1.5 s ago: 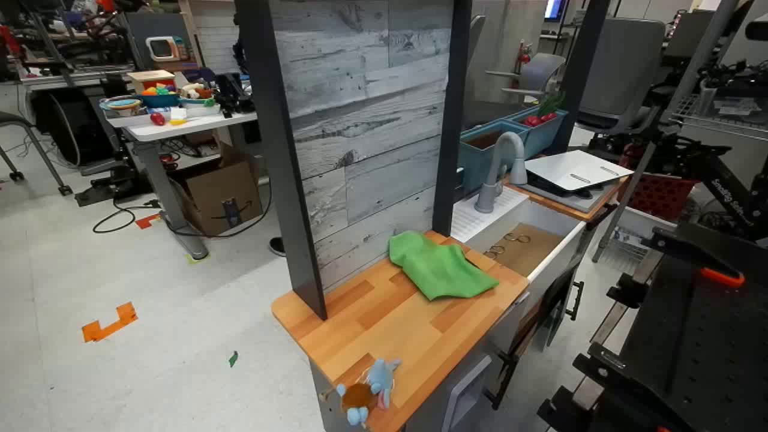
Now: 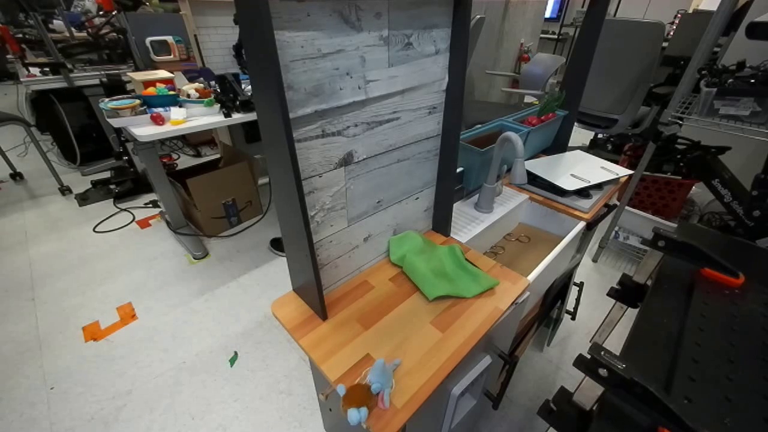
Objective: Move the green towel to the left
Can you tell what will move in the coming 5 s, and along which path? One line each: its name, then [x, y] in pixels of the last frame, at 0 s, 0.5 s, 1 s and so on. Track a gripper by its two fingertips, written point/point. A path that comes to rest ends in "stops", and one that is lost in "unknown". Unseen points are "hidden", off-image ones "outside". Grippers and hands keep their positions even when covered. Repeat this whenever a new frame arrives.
green towel: [439, 266] [439, 266] [439, 266] [439, 266] [439, 266] [439, 266] [439, 266] [439, 266] [439, 266] [424, 277] [409, 287]
gripper: outside [624, 66]/[550, 60] [588, 175]/[526, 182] [573, 205]/[516, 216] [570, 202]/[512, 211] [537, 202]/[484, 205] [519, 241]/[472, 245] [504, 255]/[461, 259] [487, 261]/[445, 265] [475, 275]/[433, 281] [459, 284]/[418, 294]

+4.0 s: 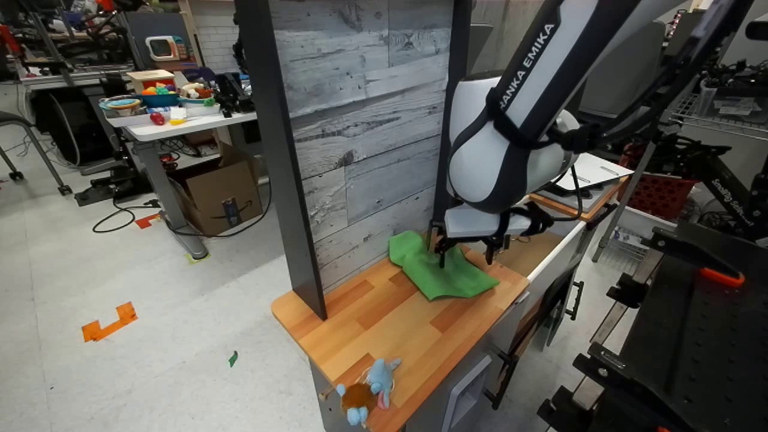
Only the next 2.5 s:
green towel: [439, 266] [424, 277] [409, 287] [390, 301] [374, 317] [373, 320]
gripper: [487, 261]/[445, 265] [475, 275]/[433, 281] [459, 284]/[418, 294] [432, 298]/[389, 312] [416, 312]/[370, 328] [421, 298]/[373, 311]

